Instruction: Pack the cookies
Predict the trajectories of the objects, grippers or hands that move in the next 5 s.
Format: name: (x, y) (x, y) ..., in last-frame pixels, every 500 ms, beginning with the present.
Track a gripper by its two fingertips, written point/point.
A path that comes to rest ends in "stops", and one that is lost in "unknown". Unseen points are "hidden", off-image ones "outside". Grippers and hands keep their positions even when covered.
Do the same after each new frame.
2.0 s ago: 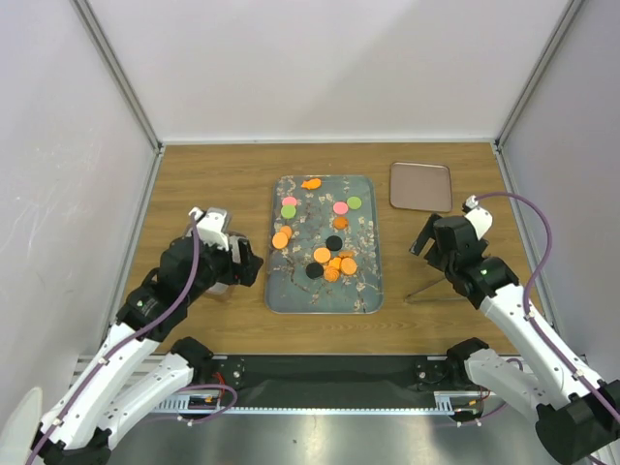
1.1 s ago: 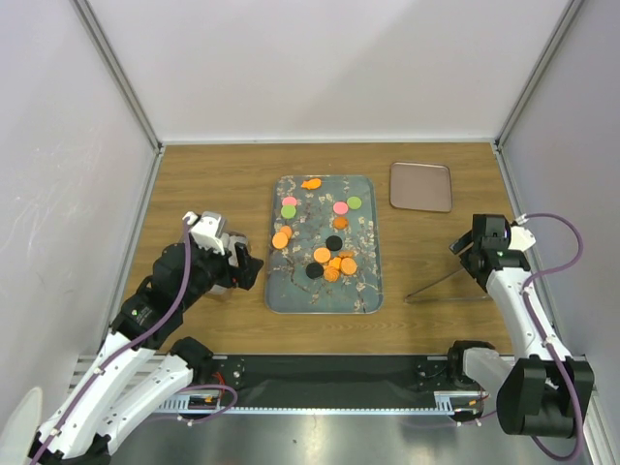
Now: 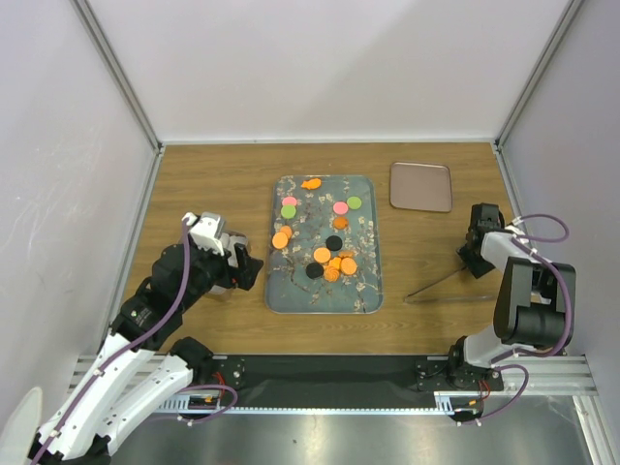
metal tongs: (450, 286) (453, 288) (430, 248) (357, 221) (329, 210) (315, 201) (310, 199) (308, 200) (308, 202) stops
robot's left gripper: (232, 253)/(262, 261) (234, 253)/(265, 262) (267, 250)/(292, 257) (294, 233)/(312, 237) (306, 227)/(318, 228) (315, 226)/(319, 225) (317, 230)/(318, 226) (317, 234)/(318, 229) stops
robot's right gripper: (468, 261)/(476, 272) (472, 263)/(472, 263) (432, 207)/(432, 207) (349, 180)/(349, 180) (321, 168)/(321, 168) (308, 158)/(308, 158) (301, 156)/(301, 156) (306, 164)/(306, 164) (307, 161)/(307, 161) (310, 167)/(310, 167) (318, 168)/(318, 168)

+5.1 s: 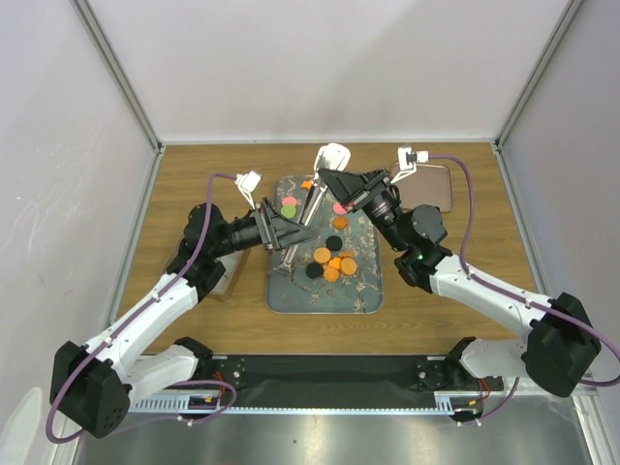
metal tongs: (312, 206) (315, 206) (316, 207) (312, 210) (296, 224) (288, 240) (306, 239) (318, 241) stops
robot's left gripper: (313, 235)/(316, 233) (311, 233)/(315, 231) (308, 233)/(314, 231) (305, 235)/(313, 234) (281, 246)/(294, 245) (272, 265)/(288, 266) (296, 252)/(312, 256) (308, 252)/(323, 257) stops
robot's right gripper: (321, 168)/(321, 168) (328, 168)/(330, 169) (332, 170)/(345, 177) (360, 176)/(378, 188) (377, 201)/(404, 213) (373, 205)/(400, 215) (381, 194)/(406, 204) (382, 196)/(407, 205) stops

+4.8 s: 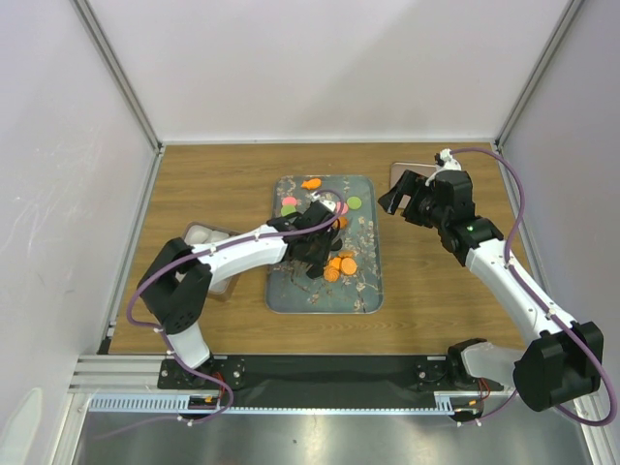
metal tongs: (319, 242) (318, 239) (315, 237) (301, 229) (252, 230) (215, 243) (201, 249) (197, 252) (195, 252) (195, 249) (231, 231)
orange swirl cookie: (340, 222) (336, 220) (332, 217) (320, 205) (267, 200) (219, 213) (200, 225) (195, 229) hidden hidden hidden
robot's left gripper: (310, 256)/(323, 260) (311, 253)/(322, 256) (310, 252)/(320, 255) (296, 241)/(307, 243) (247, 247)/(259, 247) (213, 260)/(225, 256) (197, 265)/(208, 259) (197, 268)/(207, 263) (194, 269)/(205, 262) (193, 269)/(207, 261) (220, 238)/(236, 234)

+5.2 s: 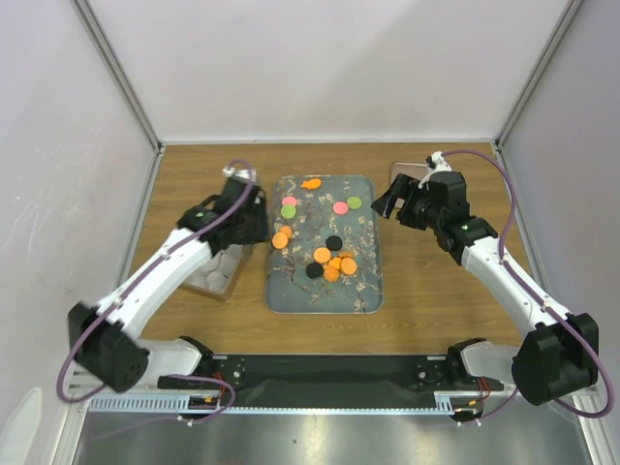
metal tongs: (253, 220) (314, 213) (325, 217) (325, 220) (325, 223) (325, 222) (325, 222) (325, 222) (325, 221) (320, 218) (292, 219)
pink round cookie: (340, 207) (340, 207) (340, 207) (340, 207) (340, 207) (341, 208) (342, 208) (342, 208) (341, 207) (337, 202) (310, 196)
robot's left gripper: (252, 235)/(268, 234) (307, 227)/(322, 229) (315, 230)/(330, 233) (317, 235)/(332, 238) (314, 240)/(329, 243) (315, 238)/(330, 242) (315, 239)/(329, 242) (316, 238)/(330, 241) (317, 238)/(328, 241) (314, 234)/(324, 237) (295, 233)/(306, 235)

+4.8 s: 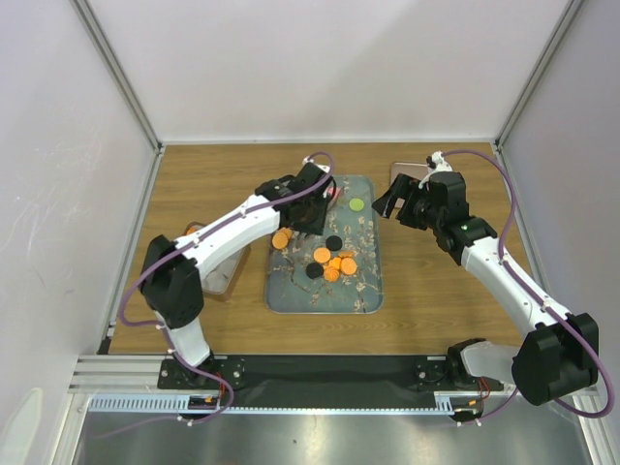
metal tongs: (314, 214) (263, 229) (217, 248) (213, 258) (211, 260) (211, 256) (213, 234) (289, 209) (334, 209) (342, 213) (343, 215)
pink round cookie: (331, 194) (277, 201) (219, 219) (214, 231) (213, 235) (215, 240) hidden hidden hidden hidden hidden
robot's left gripper: (308, 229)/(319, 231) (252, 245)/(264, 245) (210, 272)/(221, 268) (211, 276)/(222, 271) (209, 278)/(220, 271) (208, 277)/(222, 269) (206, 258)/(221, 251) (288, 221)/(304, 221) (332, 223)/(347, 226) (333, 225)/(348, 229) (332, 229)/(347, 233)

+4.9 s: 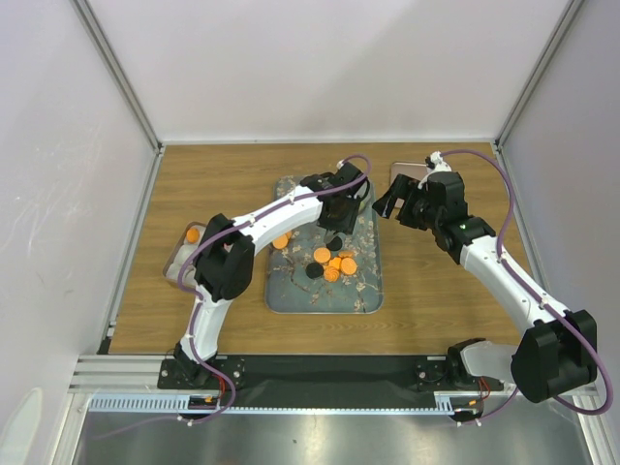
metal tongs: (343, 215) (342, 216) (339, 215) (319, 215) (282, 230) (242, 252) (225, 263) (226, 263) (239, 247) (265, 220) (273, 221)
green round cookie: (356, 204) hidden hidden (325, 193) (295, 206) (249, 226) (231, 237) (234, 243) (236, 247) stops
robot's left gripper: (332, 229)/(347, 233) (333, 230)/(344, 233) (333, 230)/(343, 233) (320, 227)/(331, 229) (245, 247)/(258, 247) (219, 272)/(231, 268) (222, 280)/(234, 276) (222, 279)/(236, 275) (222, 260)/(236, 256) (260, 239)/(275, 238) (270, 235)/(286, 235)

